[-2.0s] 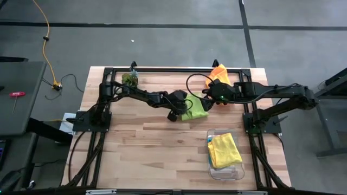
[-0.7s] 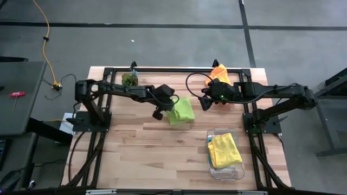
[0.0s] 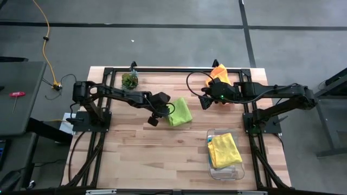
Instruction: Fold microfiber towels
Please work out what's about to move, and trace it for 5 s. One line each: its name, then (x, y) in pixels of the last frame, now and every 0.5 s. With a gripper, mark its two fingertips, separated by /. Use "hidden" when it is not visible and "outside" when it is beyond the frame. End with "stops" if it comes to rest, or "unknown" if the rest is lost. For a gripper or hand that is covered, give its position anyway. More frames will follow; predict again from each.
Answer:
green microfiber towel: (177, 113) (177, 113) (177, 113) (177, 113) (179, 112) (187, 110) (195, 108) (204, 117) (213, 133) (222, 148) (223, 153)
robot's left gripper: (167, 113)/(167, 114) (167, 110)/(166, 114) (163, 101)/(162, 110) (157, 100)/(157, 108) (153, 99)/(154, 107) (150, 92)/(154, 100) (149, 89)/(153, 96) (149, 84)/(153, 92) (149, 84)/(153, 91) (150, 86)/(154, 93) (151, 87)/(154, 95)
robot's right gripper: (199, 97)/(205, 93) (199, 97)/(205, 93) (198, 97)/(205, 94) (187, 107)/(194, 103) (182, 113)/(189, 110) (185, 115)/(185, 115) (200, 110)/(200, 110) (208, 104)/(208, 104) (227, 134)/(227, 134) (224, 146)/(224, 146) (231, 151)/(231, 151)

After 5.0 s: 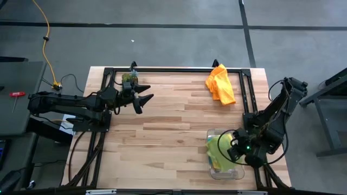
orange microfiber towel: (220, 85) (220, 85) (220, 85) (220, 85) (220, 85) (220, 85) (220, 85) (220, 85) (212, 90) (192, 104) (184, 110)
robot's left gripper: (151, 87)/(154, 95) (150, 84)/(153, 91) (150, 84)/(153, 90) (150, 84)/(153, 91) (153, 88)/(154, 95) (164, 80)/(163, 90) (150, 77)/(150, 86) (148, 75)/(149, 84) (148, 75)/(149, 83) (149, 80)/(151, 88) (152, 90)/(156, 96)
robot's right gripper: (231, 151)/(231, 151) (231, 152)/(231, 152) (229, 150)/(233, 149) (233, 142)/(241, 138) (221, 122)/(227, 118) (201, 102)/(203, 97) (200, 81)/(202, 76) (213, 81)/(222, 80) (220, 87)/(220, 87) (185, 109)/(185, 109) (187, 105)/(188, 105)

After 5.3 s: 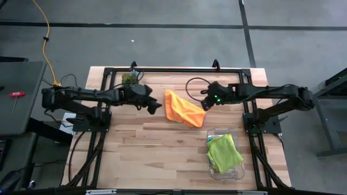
orange microfiber towel: (184, 110) (184, 110) (184, 110) (185, 109) (185, 109) (184, 109) (184, 109) (182, 108) (166, 100) (159, 103) (162, 113)
robot's left gripper: (157, 100)/(162, 105) (154, 100)/(160, 102) (163, 101)/(169, 101) (169, 93)/(171, 94) (164, 91)/(165, 91) (166, 110)/(170, 112) (167, 111)/(171, 113) (173, 108)/(173, 108) (163, 76)/(163, 77) (170, 113)/(170, 113) (177, 108)/(177, 108)
robot's right gripper: (203, 101)/(208, 98) (210, 100)/(217, 96) (210, 99)/(217, 95) (208, 98)/(215, 94) (208, 97)/(215, 94) (208, 97)/(215, 94) (208, 97)/(215, 93) (207, 96)/(214, 92) (198, 95)/(204, 91) (195, 94)/(201, 90) (196, 95)/(201, 90)

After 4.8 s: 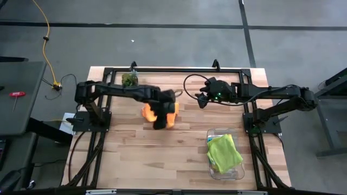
orange microfiber towel: (160, 114) (164, 111) (167, 109) (170, 107) (170, 107) (170, 107) (170, 103) (169, 89) (166, 77) (166, 93) (172, 94)
robot's left gripper: (166, 123)/(166, 123) (177, 96)/(177, 96) (174, 85)/(175, 87) (172, 93)/(174, 98) (170, 100)/(171, 105) (173, 104)/(173, 108) (176, 104)/(176, 104) (173, 74)/(173, 74) (168, 55)/(168, 55) (177, 80)/(177, 80) (179, 82)/(179, 82)
robot's right gripper: (195, 95)/(201, 90) (196, 95)/(202, 91) (196, 94)/(202, 90) (196, 94)/(202, 90) (195, 93)/(201, 89) (195, 93)/(201, 89) (195, 93)/(201, 89) (190, 93)/(195, 88) (187, 91)/(191, 85) (189, 101)/(193, 95) (187, 104)/(191, 98)

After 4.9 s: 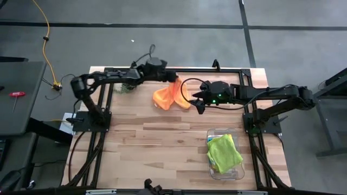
orange microfiber towel: (172, 94) (172, 94) (171, 95) (171, 95) (171, 95) (171, 95) (172, 94) (173, 90) (178, 80) (178, 75) (179, 87)
robot's left gripper: (178, 77)/(178, 77) (176, 86)/(176, 86) (177, 84)/(177, 84) (178, 83)/(178, 83) (178, 83)/(178, 83) (178, 83)/(178, 83) (178, 83)/(178, 83) (175, 73)/(175, 73) (167, 61)/(167, 61) (162, 53)/(162, 53) (167, 85)/(167, 85)
robot's right gripper: (189, 101)/(192, 96) (185, 115)/(189, 109) (185, 111)/(191, 109) (180, 109)/(186, 110) (182, 107)/(189, 107) (180, 104)/(186, 104) (183, 104)/(183, 104) (189, 93)/(189, 93) (197, 78)/(197, 78) (205, 68)/(205, 68) (198, 84)/(198, 84)

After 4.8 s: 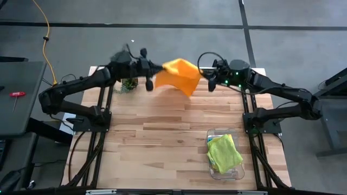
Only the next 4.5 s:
orange microfiber towel: (178, 76) (179, 102) (179, 113) (180, 113) (181, 112) (181, 109) stops
robot's left gripper: (165, 67)/(165, 67) (166, 115)/(166, 115) (159, 111)/(159, 111) (157, 90)/(157, 90) (164, 91)/(164, 91) (162, 80)/(163, 81) (157, 70)/(160, 72) (158, 99)/(158, 103) (155, 123)/(153, 128) (156, 125)/(154, 131)
robot's right gripper: (201, 73)/(201, 73) (195, 106)/(195, 106) (201, 115)/(201, 115) (207, 98)/(207, 98) (205, 97)/(205, 97) (207, 90)/(207, 90) (203, 77)/(209, 78) (197, 108)/(200, 103) (198, 124)/(200, 117) (200, 134)/(200, 125)

